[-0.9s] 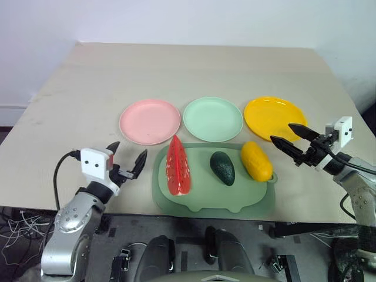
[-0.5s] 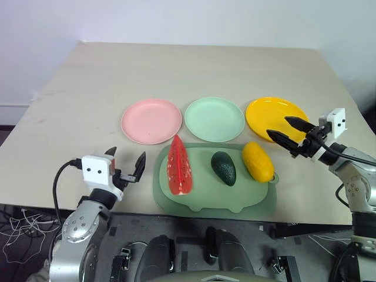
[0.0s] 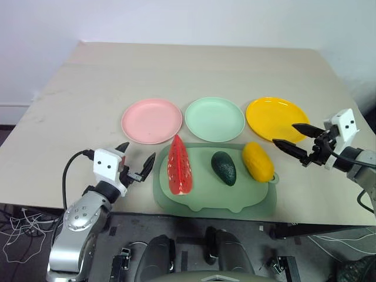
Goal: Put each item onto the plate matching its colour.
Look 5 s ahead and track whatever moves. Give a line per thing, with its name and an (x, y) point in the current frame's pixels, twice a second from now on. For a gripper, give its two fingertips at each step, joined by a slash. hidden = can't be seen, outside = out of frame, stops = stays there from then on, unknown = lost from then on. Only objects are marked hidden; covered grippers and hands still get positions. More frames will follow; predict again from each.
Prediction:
yellow mango: (257, 161) (257, 161) (257, 161) (259, 146) (260, 132) (274, 119) (279, 121) stops
dark green avocado: (223, 168) (223, 168) (223, 168) (223, 168) (223, 168) (223, 168) (223, 168) (223, 168) (223, 168) (223, 156) (217, 118)
left gripper: (129, 142)/(155, 153) (128, 130)/(152, 144) (127, 133)/(152, 146) (124, 134)/(149, 147) (120, 135)/(146, 147) (119, 133)/(145, 146) (119, 130)/(146, 144) (124, 133)/(150, 148) (131, 140)/(155, 157) stops
right gripper: (272, 139)/(292, 125) (257, 152)/(278, 138) (241, 160)/(263, 149) (244, 150)/(266, 138) (246, 140)/(269, 127) (256, 118)/(278, 106) (255, 115)/(277, 99) (229, 146)/(248, 129) (208, 170)/(227, 153) (209, 157)/(226, 142) (204, 118)/(220, 102)

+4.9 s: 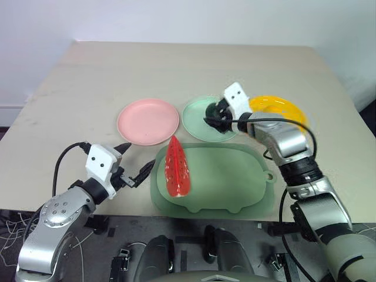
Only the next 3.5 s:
dark green avocado: (216, 118) (218, 121) (221, 123) stops
red watermelon slice: (179, 167) (179, 167) (179, 167) (179, 167) (178, 167) (173, 145) (157, 121) (146, 115)
left gripper: (131, 143)/(156, 159) (139, 135)/(165, 150) (149, 137)/(177, 148) (161, 150)/(186, 159) (167, 158)/(186, 163) (165, 138)/(181, 141) (149, 117)/(165, 120) (132, 96)/(154, 97)
right gripper: (204, 119)/(219, 103) (206, 117)/(222, 99) (215, 117)/(230, 96) (216, 120)/(231, 98) (214, 123)/(230, 102) (220, 117)/(237, 97) (225, 110)/(246, 92) (236, 106)/(260, 91)

